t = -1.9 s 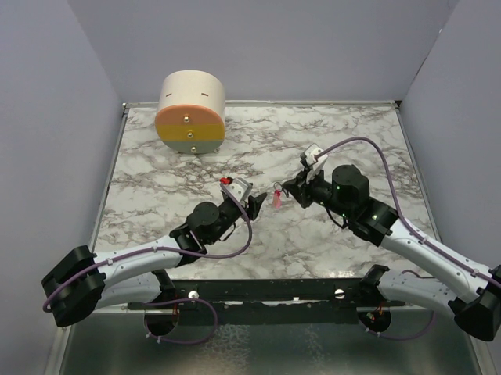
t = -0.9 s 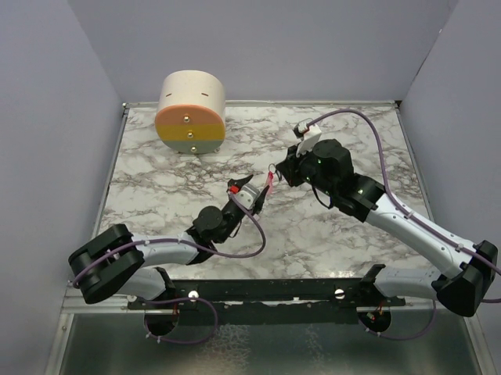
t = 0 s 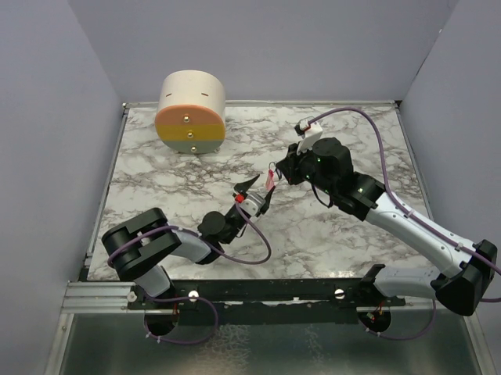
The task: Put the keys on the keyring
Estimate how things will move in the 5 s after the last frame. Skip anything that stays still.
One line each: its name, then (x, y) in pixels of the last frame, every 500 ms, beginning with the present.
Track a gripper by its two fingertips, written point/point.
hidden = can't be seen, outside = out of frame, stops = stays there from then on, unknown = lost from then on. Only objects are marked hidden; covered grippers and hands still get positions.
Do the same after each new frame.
robot's left gripper: (262, 176)/(275, 186) (268, 170)/(282, 181) (263, 167)/(277, 176) (264, 165)/(278, 174) (269, 168)/(276, 172) (274, 170)/(275, 171) (274, 171)/(275, 172) (273, 174)/(274, 175) stops
robot's right gripper: (278, 164)/(279, 163) (279, 164)/(280, 164) (280, 165)/(282, 165) (280, 169)/(281, 168) (280, 169)/(281, 168) (280, 170)/(281, 169) (282, 168)/(284, 168) (285, 171)/(286, 170) (284, 169)/(286, 168) (283, 168)/(284, 167) (279, 167)/(280, 166)

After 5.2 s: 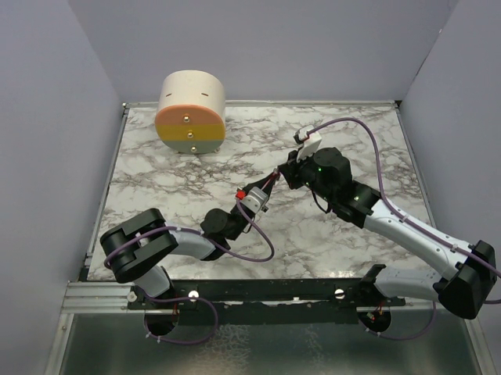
keyring with pink tag: (271, 180) (272, 180) (269, 178) (272, 187) (272, 193) (273, 196) (273, 197) (274, 198) (274, 198) (275, 198) (279, 197)
small dark key: (279, 173) (278, 175) hidden hidden hidden hidden hidden hidden hidden hidden (277, 190)
robot's left gripper: (276, 174)/(277, 174) (276, 172)/(277, 173) (274, 170)/(275, 171) (275, 178)/(276, 180) (276, 186)/(277, 187) (277, 188)/(278, 189) (277, 190)/(278, 191) (278, 190)/(279, 192) (277, 190)/(278, 191) (276, 188)/(278, 192) (271, 182)/(281, 194)
robot's right gripper: (278, 167)/(279, 166) (278, 167)/(279, 167) (288, 167)/(296, 164) (289, 178)/(300, 169) (281, 183)/(290, 173) (276, 185)/(284, 175) (275, 183)/(282, 175) (275, 181)/(278, 177) (276, 181)/(277, 180) (278, 181)/(278, 180) (282, 179)/(283, 178)

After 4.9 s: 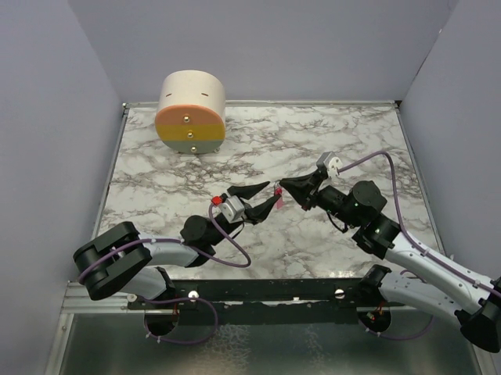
keyring with pink tag: (279, 198) (282, 194) (285, 190) (280, 186) (281, 185) (283, 185) (290, 189) (295, 187) stops
small dark key: (276, 191) (280, 186) (283, 184) (287, 182) (291, 183) (295, 182) (296, 183) hidden hidden hidden hidden
robot's left gripper: (271, 182)/(280, 194) (273, 182)/(284, 196) (281, 178)/(291, 191) (284, 180)/(287, 182) (282, 183)/(284, 185) (273, 175)/(280, 182) (277, 159)/(284, 168) (289, 166)/(294, 174) (297, 170)/(298, 173) (298, 173)/(298, 174) (298, 174)/(298, 174)
robot's right gripper: (280, 181)/(281, 180) (285, 177)/(286, 175) (288, 176)/(289, 175) (290, 174)/(291, 173) (296, 173)/(297, 172) stops

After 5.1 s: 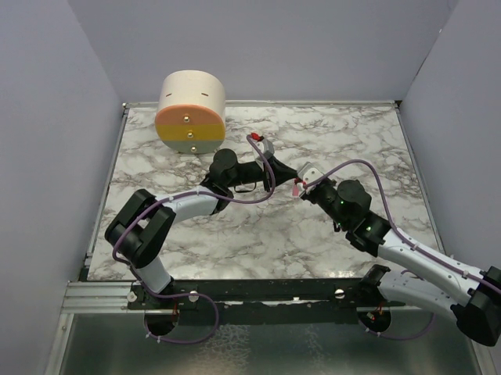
keyring with pink tag: (296, 186) (294, 187) (294, 186) (292, 183) (290, 181) (289, 187) (286, 192) (286, 195) (285, 193) (283, 186) (276, 180)
small dark key: hidden hidden hidden (297, 173) (296, 171) (297, 177) (295, 183) (295, 185) (296, 181) (294, 177) (291, 171)
robot's left gripper: (298, 174)/(298, 174) (299, 175)/(300, 179) (299, 176)/(299, 176) (297, 172)/(297, 173) (292, 164)/(292, 165) (292, 172)/(292, 173) (289, 178)/(289, 178) (289, 182)/(289, 182) (290, 179)/(290, 179) (290, 168)/(290, 168) (289, 162)/(289, 162)
robot's right gripper: (299, 171)/(300, 170) (298, 171)/(300, 170) (298, 171)/(300, 170) (299, 170)/(307, 164) (301, 178)/(322, 162) (293, 184)/(312, 165) (292, 185)/(308, 167) (291, 182)/(299, 171) (291, 177)/(293, 175) (288, 176)/(290, 174) (278, 171)/(279, 169)

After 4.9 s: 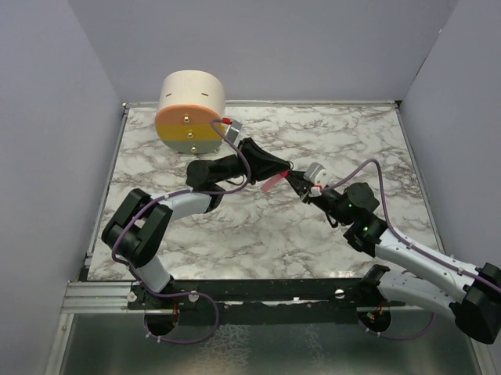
keyring with pink tag: (276, 180) (277, 180) (280, 178) (280, 182) (280, 187) (279, 187) (278, 190) (280, 189) (280, 190) (281, 187) (282, 180)
small dark key: (291, 172) (290, 167) (289, 170) (286, 176) (286, 182) (285, 184) (285, 184) (287, 185) (287, 185) (288, 183) (288, 175)
robot's left gripper: (290, 164)/(290, 164) (288, 157)/(288, 158) (286, 157)/(286, 158) (286, 170)/(286, 170) (286, 173)/(286, 173) (286, 174)/(286, 175) (287, 176)/(287, 176) (289, 174)/(287, 180) (289, 176)/(288, 178) (289, 174)/(289, 174) (288, 161)/(288, 161)
robot's right gripper: (280, 172)/(281, 170) (275, 182)/(286, 168) (299, 178)/(312, 166) (290, 178)/(298, 168) (286, 179)/(292, 171) (285, 178)/(289, 173) (286, 178)/(287, 175) (288, 177)/(289, 176) (288, 178)/(289, 177) (289, 184)/(301, 168) (285, 187)/(297, 170)

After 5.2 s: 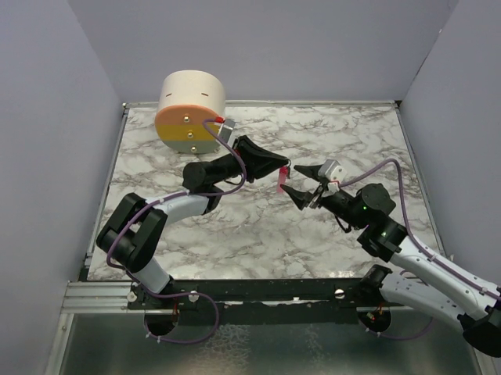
keyring with pink tag: (283, 177) (286, 177) (288, 176) (286, 173) (283, 175) (275, 184) (273, 192) stops
small dark key: (288, 172) hidden hidden hidden (290, 171) (285, 180) (283, 186) (282, 188) stops
robot's left gripper: (287, 159)/(287, 159) (290, 159)/(290, 159) (290, 158)/(290, 158) (289, 153)/(289, 153) (289, 152)/(289, 152) (287, 167)/(287, 167) (286, 176)/(286, 176) stops
robot's right gripper: (281, 183)/(293, 166) (276, 174)/(284, 163) (278, 168)/(281, 165) (274, 165)/(278, 161) (285, 175)/(301, 156) (297, 178)/(306, 166) (291, 182)/(297, 172) (288, 185)/(294, 175) (285, 185)/(287, 179) stops

